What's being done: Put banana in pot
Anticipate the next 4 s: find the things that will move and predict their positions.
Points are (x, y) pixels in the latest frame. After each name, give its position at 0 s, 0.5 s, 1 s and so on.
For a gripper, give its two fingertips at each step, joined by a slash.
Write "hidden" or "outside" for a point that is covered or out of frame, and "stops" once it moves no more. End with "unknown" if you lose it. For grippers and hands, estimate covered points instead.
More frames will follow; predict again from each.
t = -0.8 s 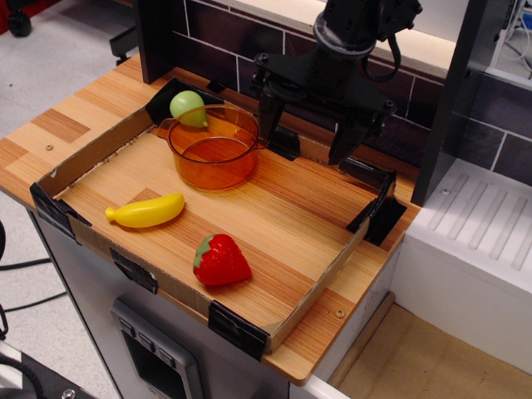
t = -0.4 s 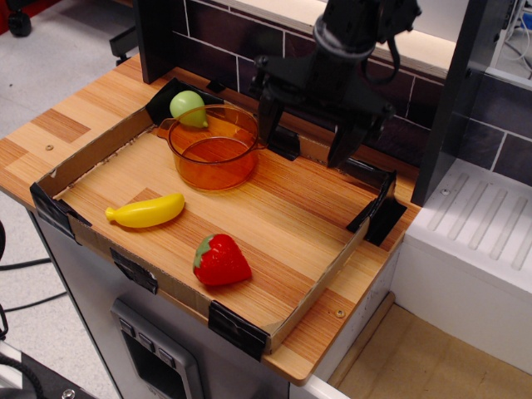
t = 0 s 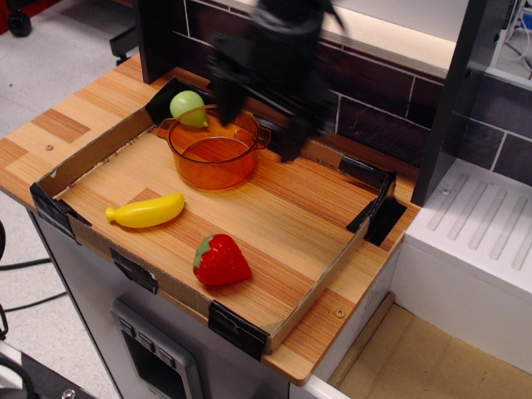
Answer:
yellow toy banana: (147, 212) (147, 212) (147, 212) (147, 213) (149, 218) (151, 181) (192, 119) (213, 140) (226, 155)
black robot gripper: (225, 123)/(287, 160) (186, 149)/(235, 187) (147, 175)/(183, 214) (119, 198)/(143, 237) (136, 209)/(153, 240) (141, 174)/(156, 205) (182, 110)/(202, 135) (188, 106)/(217, 133) (194, 101)/(231, 131)

